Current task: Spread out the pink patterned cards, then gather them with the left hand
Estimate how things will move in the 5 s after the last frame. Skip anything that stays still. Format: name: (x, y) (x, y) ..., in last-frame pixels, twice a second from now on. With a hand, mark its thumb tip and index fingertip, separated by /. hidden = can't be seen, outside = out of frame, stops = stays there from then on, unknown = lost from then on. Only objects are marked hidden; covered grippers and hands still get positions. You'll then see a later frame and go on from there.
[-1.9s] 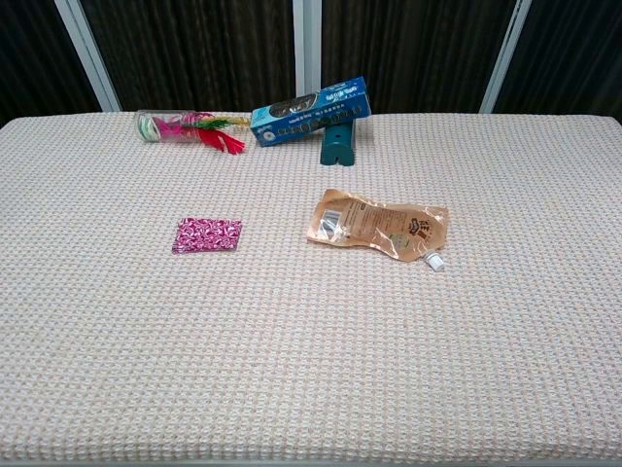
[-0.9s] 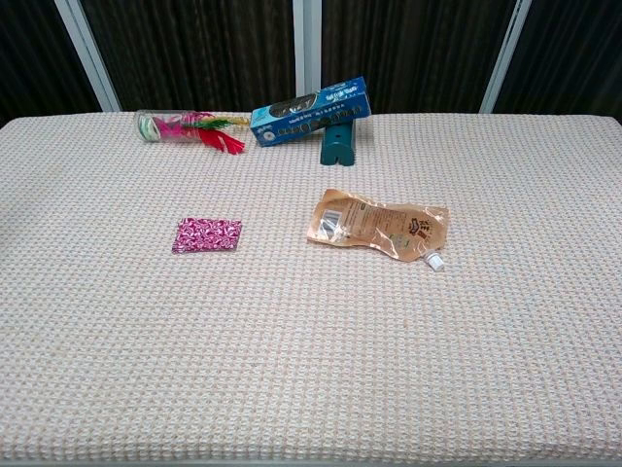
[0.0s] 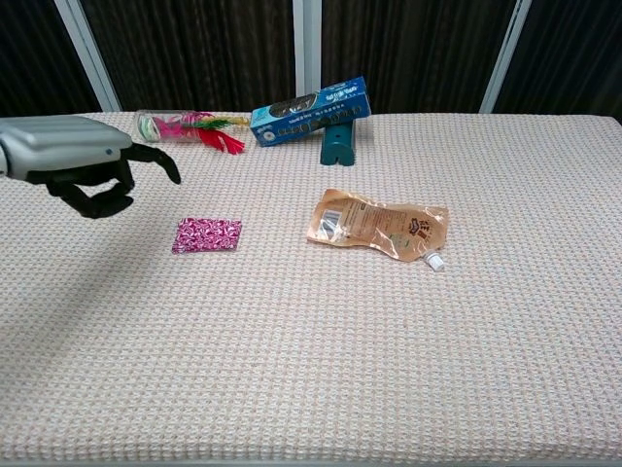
pink patterned card: (207, 234) (207, 234) (189, 236) (126, 247) (111, 250) stops
pink patterned card: (207, 236) (207, 236) (198, 237) (192, 237) (191, 237) (191, 237) (191, 246) (191, 264) (191, 273) stops
left robot hand: (130, 200)/(178, 181) (173, 229)/(215, 213) (165, 244)/(208, 231) (99, 253)/(145, 242) (118, 239)/(160, 226) (146, 233)/(184, 220) (148, 249)/(188, 237) (145, 270)/(187, 258) (143, 276)/(187, 263) (154, 258)/(194, 241) (164, 242)/(202, 216)

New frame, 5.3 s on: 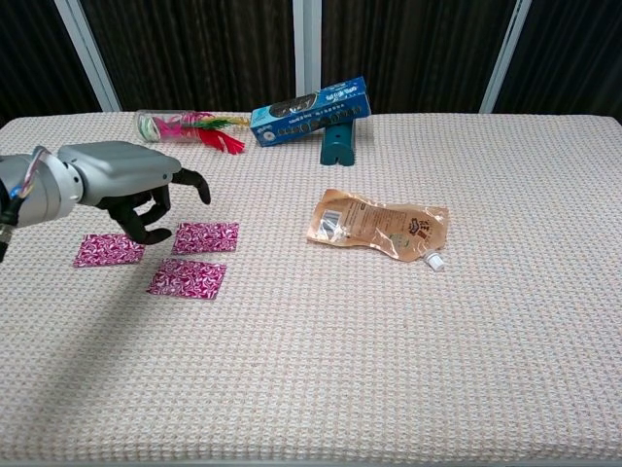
pink patterned card: (206, 237) (206, 237) (206, 237) (206, 237) (197, 228) (173, 203) (107, 241) (108, 242) (111, 247) stops
left robot hand: (169, 233)/(207, 201) (182, 250)/(210, 208) (190, 255)/(214, 215) (191, 257)/(214, 220) (181, 247)/(201, 211) (155, 221)/(175, 187) (89, 260)/(110, 225) (89, 260)/(110, 225) (92, 263)/(117, 227) (114, 265)/(149, 220) (151, 283)/(188, 239)

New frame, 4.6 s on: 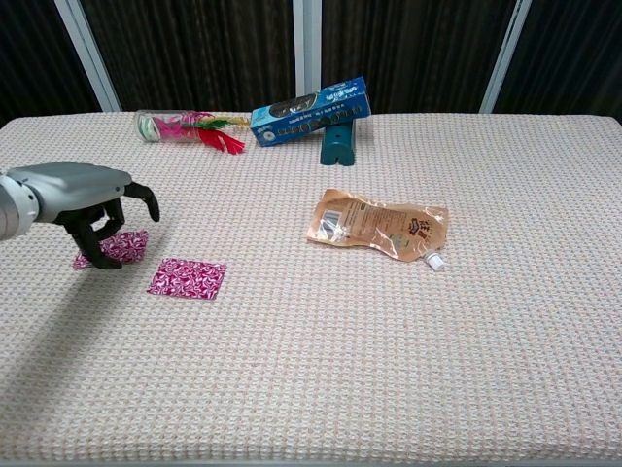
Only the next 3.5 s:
pink patterned card: (187, 278) (187, 278) (187, 279) (183, 272) (156, 234) (115, 236) (107, 244) (111, 246)
left robot hand: (120, 266)/(156, 219) (159, 287)/(195, 244) (165, 293)/(196, 253) (167, 290)/(193, 252) (138, 251)/(161, 215) (98, 253)/(117, 219) (90, 260)/(107, 228) (95, 261)/(115, 225)

